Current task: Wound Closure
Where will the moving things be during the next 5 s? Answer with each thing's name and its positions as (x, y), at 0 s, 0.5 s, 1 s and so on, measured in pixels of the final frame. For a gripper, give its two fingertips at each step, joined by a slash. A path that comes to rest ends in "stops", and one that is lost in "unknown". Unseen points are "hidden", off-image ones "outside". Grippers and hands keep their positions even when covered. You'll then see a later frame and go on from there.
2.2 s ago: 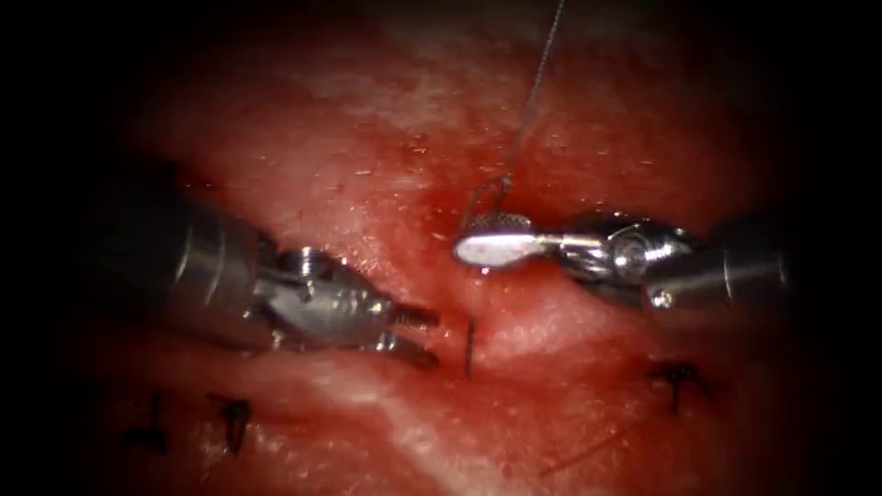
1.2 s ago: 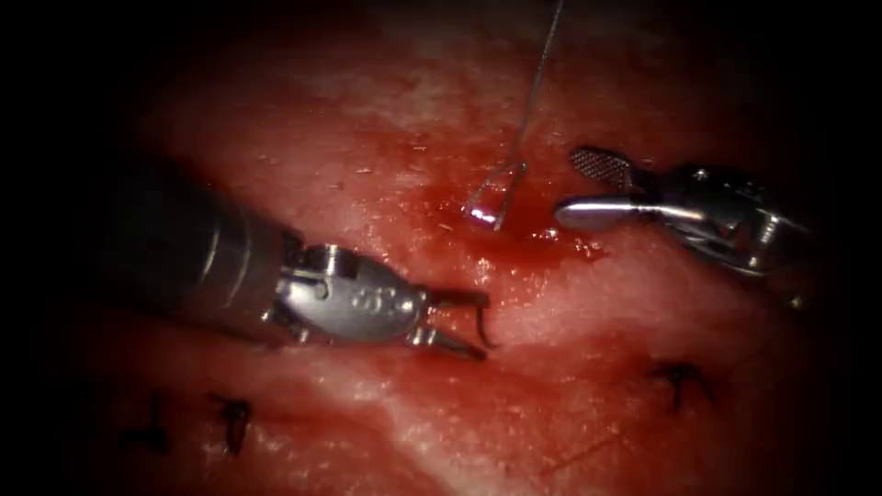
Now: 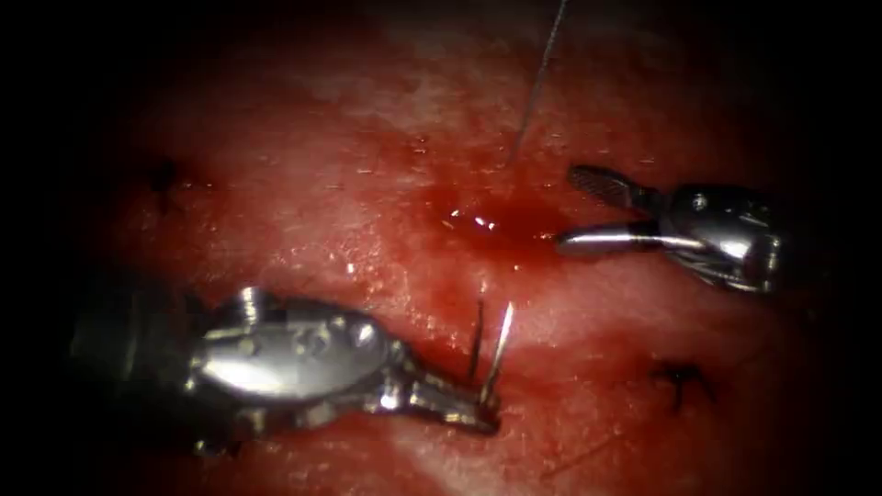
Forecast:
curved suture needle: (496, 369) (456, 381) (409, 373) (333, 289) (257, 204) (195, 135) stops
thin suture thread: (510, 179) (508, 175) (503, 171) (483, 171) (464, 172) (448, 172) (448, 172) (438, 193) (432, 190) (427, 180) (417, 195)
left gripper: (499, 409)/(498, 428) (464, 431)/(460, 455) (421, 428)/(415, 457) (344, 332)/(338, 360) (267, 236)/(262, 264) (204, 157)/(200, 185) (200, 152)/(194, 179) (211, 161)/(208, 186) (210, 159)/(206, 184) stops
right gripper: (569, 174)/(555, 241) (502, 223)/(493, 290) (450, 262)/(444, 330) (459, 254)/(446, 331) (468, 246)/(449, 332) (470, 248)/(449, 327) (445, 288)/(442, 298) (426, 345)/(423, 358) (436, 320)/(426, 357) (454, 273)/(435, 340) (439, 313)/(425, 364)

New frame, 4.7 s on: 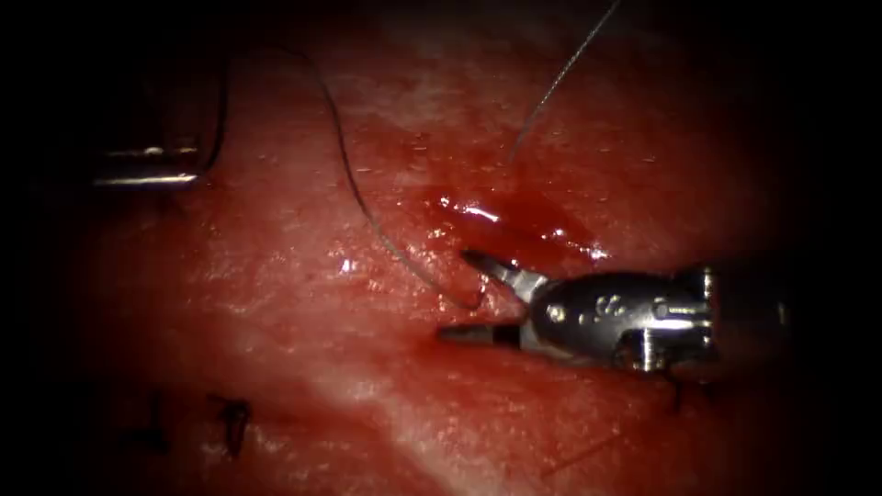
curved suture needle: (192, 130) (197, 132) (202, 137) (211, 145) (215, 150) (215, 152) (215, 154) (220, 158) (222, 171) (205, 190) (150, 194)
thin suture thread: (425, 176) (412, 208) (398, 227) (389, 220) (386, 218) (386, 218) (387, 218) (393, 215) (398, 208) (394, 197) (383, 187)
left gripper: (203, 153)/(197, 179) (209, 159)/(204, 183) (213, 163)/(209, 187) (222, 169)/(219, 196) (226, 175)/(223, 202) (225, 178)/(222, 206) (225, 180)/(222, 209) (231, 185)/(228, 213) (236, 196)/(230, 251) (230, 212)/(218, 332) (114, 227)/(112, 368)
right gripper: (462, 255)/(438, 333) (424, 352)/(416, 385) (419, 380)/(413, 401) (573, 206)/(548, 264) (598, 121)/(567, 184) (538, 96)/(508, 141) (499, 128)/(495, 137) (510, 113)/(506, 123) (531, 88)/(521, 109) (561, 61)/(533, 107) (624, 58)/(596, 106)

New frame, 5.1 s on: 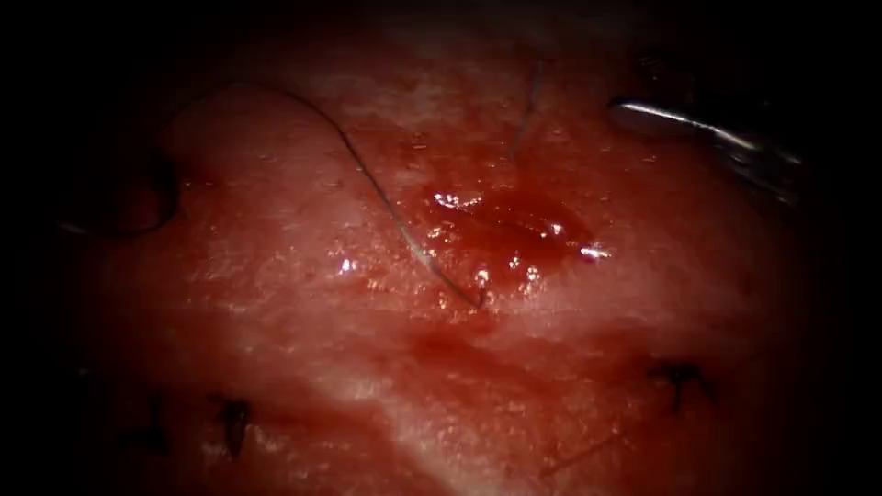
curved suture needle: (138, 194) (244, 267) (255, 313) (258, 321) (280, 330) (298, 333) (314, 333) (317, 333) (316, 333) (295, 317) (290, 275)
thin suture thread: (380, 185) (404, 171) (383, 167) (381, 162) (363, 168) (359, 169) (360, 168) (366, 166) (377, 157) (366, 150) (400, 140)
left gripper: (85, 230)/(87, 373) (259, 310)/(256, 424) (282, 341)/(269, 436) (287, 345)/(276, 434) (309, 331)/(296, 413) (252, 288)/(250, 357) (174, 239)/(186, 294) (194, 241)/(203, 285) (232, 247)/(229, 282) (209, 237)/(207, 247) (225, 174)/(224, 185)
right gripper: (638, 59)/(611, 106) (493, 134)/(459, 225) (349, 183)/(314, 252) (314, 200)/(287, 250) (269, 257)/(260, 280) (267, 276)/(263, 292) (279, 281)/(275, 297) (281, 282)/(277, 297) (281, 282)/(277, 296) (277, 274)/(268, 302) (395, 234)/(370, 300)

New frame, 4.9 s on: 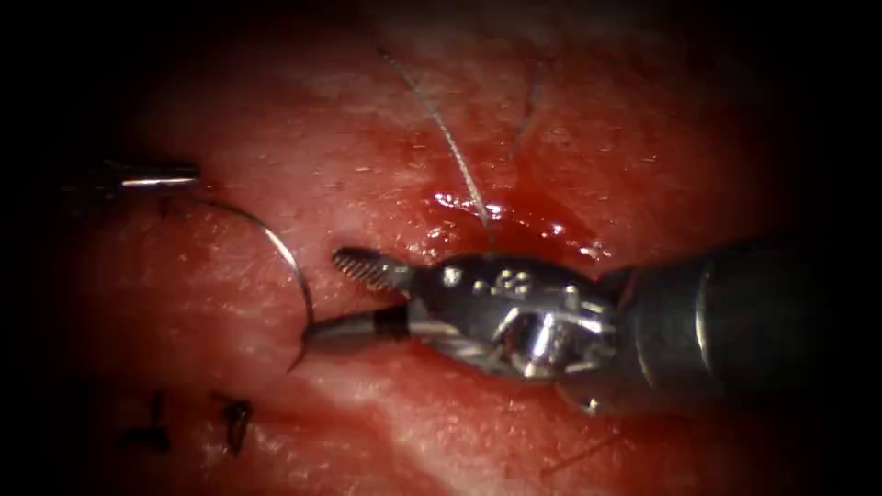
curved suture needle: (271, 270) (364, 293) (374, 309) (384, 324) (396, 351) (420, 372) (402, 359) (366, 315) (331, 271) (333, 336) (336, 390)
thin suture thread: (383, 141) (469, 138) (494, 150) (519, 163) (522, 179) (516, 203) (502, 211) (490, 203) (478, 194) (487, 204) (495, 211)
left gripper: (200, 171)/(198, 180) (327, 189)/(325, 201) (353, 206)/(351, 217) (379, 223)/(377, 233) (388, 252)/(384, 262) (376, 276)/(373, 286) (361, 255)/(358, 266) (366, 208)/(363, 218) (372, 161)/(368, 171) (387, 225)/(384, 236) (402, 277)/(400, 288)
right gripper: (333, 258)/(303, 336) (639, 139)/(637, 156) (568, 128)/(564, 143) (497, 117)/(492, 130) (459, 88)/(438, 124) (457, 64)/(415, 134) (445, 94)/(409, 167) (418, 129)/(390, 210) (391, 164)/(372, 252) (430, 135)/(399, 215) (473, 115)/(430, 185)

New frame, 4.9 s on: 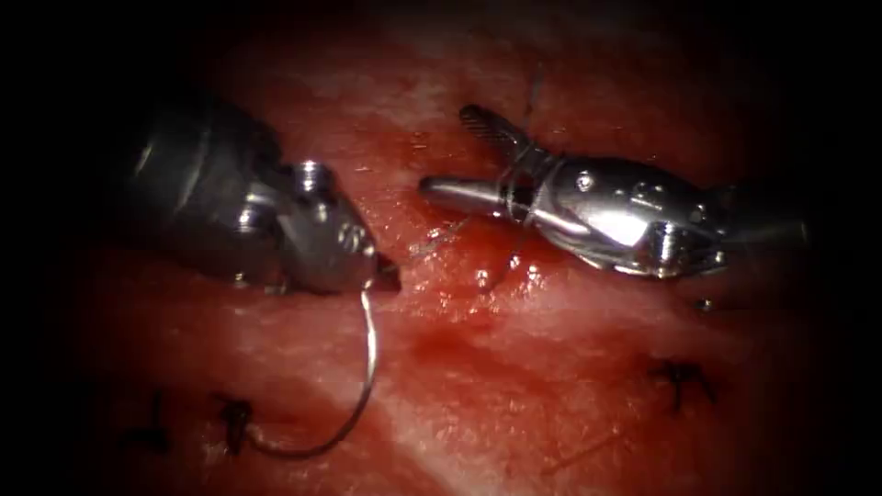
curved suture needle: (335, 389) (342, 394) (358, 372) (367, 355) (368, 347) (356, 249) (348, 73) hidden hidden hidden (360, 41)
thin suture thread: (493, 212) (502, 207) (504, 197) (499, 183) (495, 184) (495, 168) (498, 161) (498, 177) (493, 188) (487, 197) (487, 200)
left gripper: (400, 277)/(397, 288) (413, 278)/(411, 288) (425, 255)/(422, 266) (422, 238)/(419, 249) (412, 227)/(409, 237) (391, 127)/(386, 137) outside outside outside outside outside
right gripper: (462, 112)/(420, 186) (518, 128)/(470, 179) (537, 112)/(489, 156) (522, 84)/(471, 124) (503, 96)/(478, 116) (494, 114)/(486, 123) (501, 163)/(492, 171) (495, 244)/(485, 254) (481, 300)/(471, 311) (469, 329)/(458, 340) (468, 337)/(457, 348)

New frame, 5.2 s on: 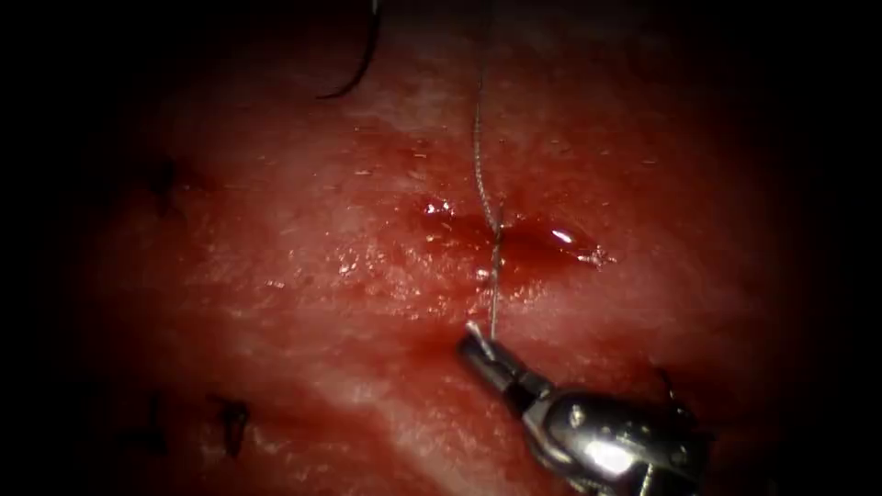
curved suture needle: (360, 41) (317, 185) (319, 199) (322, 213) (306, 226) (302, 228) (303, 227) (306, 224) (309, 220) (303, 219) (293, 223)
thin suture thread: (488, 200) (482, 179) (490, 180) (497, 182) (493, 189) (492, 192) (494, 193) (496, 193) (498, 193) (501, 210) (496, 219)
left gripper: outside (332, 47)/(328, 58) (373, 79)/(369, 92) (414, 111)/(409, 127) (412, 125)/(408, 141) (406, 129)/(402, 144) (416, 132)/(412, 148) (430, 135)/(427, 150) (444, 138)/(441, 153) (444, 145)/(440, 160) (436, 152)/(433, 167)
right gripper: (470, 336)/(459, 347) (459, 335)/(448, 346) (451, 338)/(440, 350) (443, 341)/(433, 353) (499, 354)/(469, 409) (545, 259)/(526, 299) (524, 184)/(519, 197) (483, 161)/(480, 176) (442, 139)/(441, 156) (456, 231)/(463, 248) (431, 275)/(474, 314)

